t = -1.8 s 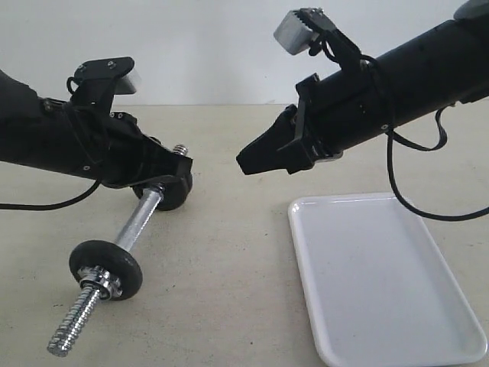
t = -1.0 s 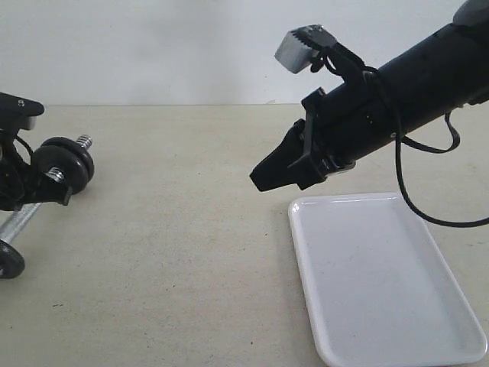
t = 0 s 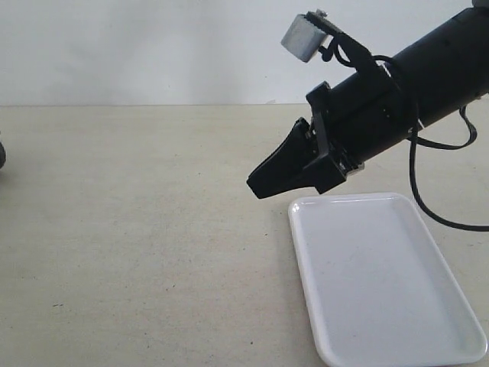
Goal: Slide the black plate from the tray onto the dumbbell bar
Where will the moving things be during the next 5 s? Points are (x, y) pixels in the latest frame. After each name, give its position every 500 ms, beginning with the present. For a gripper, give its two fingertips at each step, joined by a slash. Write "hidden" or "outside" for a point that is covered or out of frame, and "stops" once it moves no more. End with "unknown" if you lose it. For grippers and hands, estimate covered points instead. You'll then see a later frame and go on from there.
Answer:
chrome dumbbell bar with weights: hidden (5, 165) (34, 210) (61, 216) (94, 228) (97, 230) (90, 239) (84, 248) (86, 246) (91, 240) (91, 240)
black weight plate: (1, 155) (10, 148) (75, 154) (107, 161) (139, 163) (142, 161) (141, 162) (140, 163) (141, 163) (144, 161) (148, 161)
robot's left gripper: outside outside (29, 230)/(46, 232) (64, 240)/(81, 243) (101, 244)/(116, 247) (103, 244)/(119, 246) (104, 238)/(120, 240) (95, 248)/(111, 250) (95, 245)/(112, 247) (100, 236)/(116, 238) (100, 235)/(116, 238)
robot's right gripper: (254, 188)/(254, 187) (257, 169)/(257, 169) (257, 167)/(257, 167) (269, 176)/(269, 175) (288, 178)/(288, 177) (295, 175)/(295, 174) (298, 175)/(298, 174) (298, 175)/(298, 175) (298, 176)/(298, 176) (298, 176)/(298, 176) (298, 167)/(299, 167)

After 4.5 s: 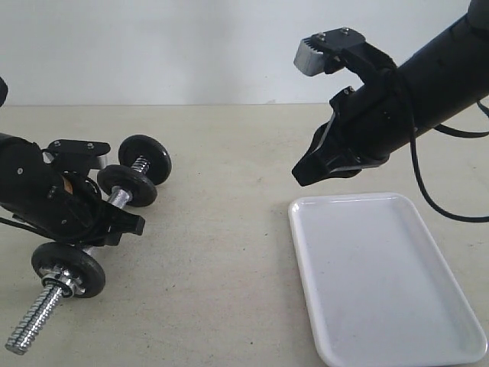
chrome dumbbell bar with weights: (91, 240) (91, 240) (92, 234) (97, 227) (100, 223) (101, 222) (101, 222) (99, 223) (94, 225) (90, 227) (86, 229)
black weight plate: (144, 161) (148, 161) (168, 167) (190, 176) (198, 178) (198, 178) (196, 178) (192, 179) (184, 181) (177, 182) (173, 185)
robot's left gripper: (100, 236)/(116, 238) (100, 235)/(116, 238) (101, 233)/(116, 239) (106, 225)/(115, 237) (110, 218)/(118, 231) (112, 213)/(120, 227) (113, 211)/(121, 225) (112, 212)/(121, 225) (112, 211)/(121, 224) (101, 227)/(110, 240) (99, 229)/(108, 241)
robot's right gripper: (298, 176)/(298, 176) (298, 167)/(299, 167) (291, 164)/(291, 164) (270, 159)/(270, 159) (238, 169)/(239, 169) (234, 159)/(234, 159) (220, 166)/(220, 166) (194, 169)/(194, 169) (190, 170)/(190, 170) (174, 183)/(174, 183) (173, 184)/(173, 184)

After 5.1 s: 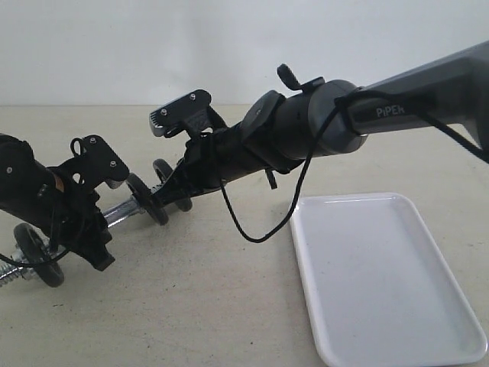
chrome dumbbell bar with weights: (86, 229) (86, 229) (83, 232) (88, 227) (90, 228) (101, 236) (134, 250) (169, 261) (192, 264) (202, 266) (214, 262)
black weight plate: (173, 185) (173, 185) (156, 191) (156, 193) (160, 180) (172, 172) (197, 179) (207, 187) (212, 196) (216, 200) (225, 199)
robot's left gripper: (99, 229)/(108, 241) (98, 229)/(108, 241) (94, 234)/(104, 245) (110, 213)/(119, 225) (109, 214)/(120, 225) (108, 217)/(122, 224) (156, 235)/(171, 241) (186, 256)/(203, 258) (192, 261)/(209, 257) (201, 267)/(219, 264) (209, 263)/(226, 258)
robot's right gripper: (173, 184)/(173, 184) (172, 183)/(172, 183) (169, 182)/(169, 182) (133, 205)/(133, 205) (152, 197)/(152, 197) (189, 186)/(189, 186) (239, 174)/(239, 174) (284, 117)/(284, 116) (311, 77)/(311, 77) (324, 73)/(324, 72) (325, 72)/(325, 72)

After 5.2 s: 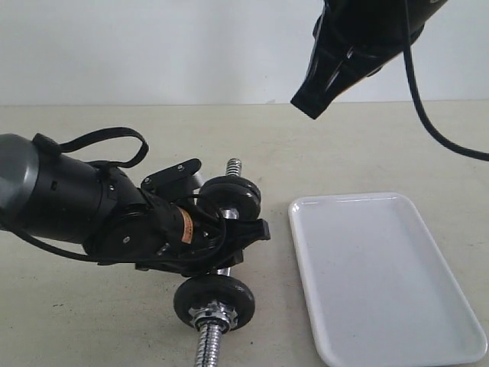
chrome dumbbell bar with weights: (220, 260) (226, 259) (233, 257) (235, 257) (235, 257) (235, 257) (235, 257) (236, 257) (243, 256) (287, 256) (322, 257)
black weight plate: (231, 199) (236, 194) (242, 190) (244, 188) (244, 188) (244, 188) (244, 188) (243, 188) (249, 187) (286, 187) (315, 187)
white plastic tray: (383, 279) (383, 279) (383, 279) (383, 279) (383, 279) (383, 279) (383, 279) (383, 279) (383, 279) (400, 282) (420, 286)
robot's left gripper: (222, 259)/(239, 255) (238, 253)/(255, 249) (238, 254)/(255, 249) (238, 254)/(255, 249) (238, 254)/(255, 249) (238, 254)/(255, 249) (238, 254)/(255, 249) (238, 254)/(255, 248) (238, 254)/(255, 248) (262, 209)/(291, 197) (262, 209)/(291, 197)
robot's right gripper: (325, 72)/(325, 72) (329, 73)/(329, 73) (331, 73)/(331, 73) (335, 77)/(335, 77) (337, 79)/(337, 79) (337, 79)/(337, 79) (337, 79)/(337, 79) (337, 79)/(337, 79) (337, 79)/(337, 79) (338, 80)/(338, 80) (360, 84)/(360, 83)

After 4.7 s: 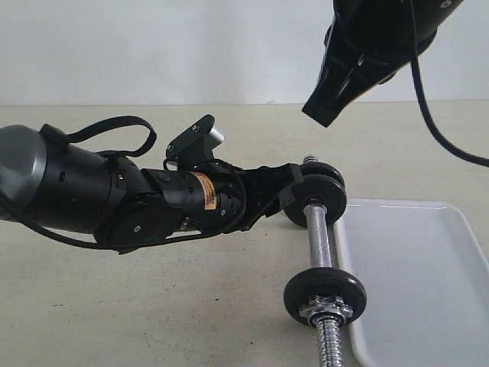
chrome dumbbell bar with weights: (320, 257) (322, 257) (308, 257) (287, 256) (265, 255) (243, 256) (220, 256) (198, 256) (183, 256) (171, 256) (166, 256)
black weight plate: (314, 187) (316, 187) (303, 187) (285, 187) (267, 187) (249, 187) (231, 187) (213, 187) (199, 187) (189, 187) (185, 186)
robot's left gripper: (262, 209)/(291, 197) (255, 216)/(283, 208) (223, 220)/(226, 221) (170, 131)/(173, 133) (72, 169)/(75, 172) (3, 202)/(7, 204) outside outside outside (4, 252)/(8, 255) (13, 292)/(16, 294)
robot's right gripper: (339, 81)/(339, 80) (365, 81)/(365, 81) (380, 127)/(380, 127) (372, 132)/(372, 132) (378, 114)/(378, 114) (360, 129)/(360, 129) (358, 138)/(358, 138) (390, 80)/(390, 80) (438, 112)/(438, 112) (459, 184)/(460, 184) (437, 233)/(437, 233)

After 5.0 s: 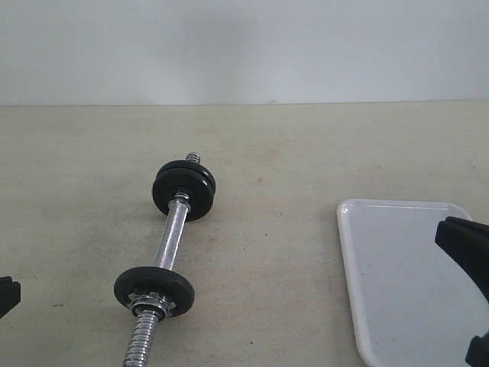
robot's left gripper: (13, 292)/(16, 294) (14, 291)/(17, 294) (24, 294)/(28, 297) (24, 294)/(28, 297) outside outside outside outside outside outside outside
robot's right gripper: (437, 233)/(437, 233) (436, 239)/(436, 239) (436, 245)/(436, 245) (436, 245)/(436, 245) (440, 241)/(440, 241) (482, 218)/(483, 218) outside outside stops

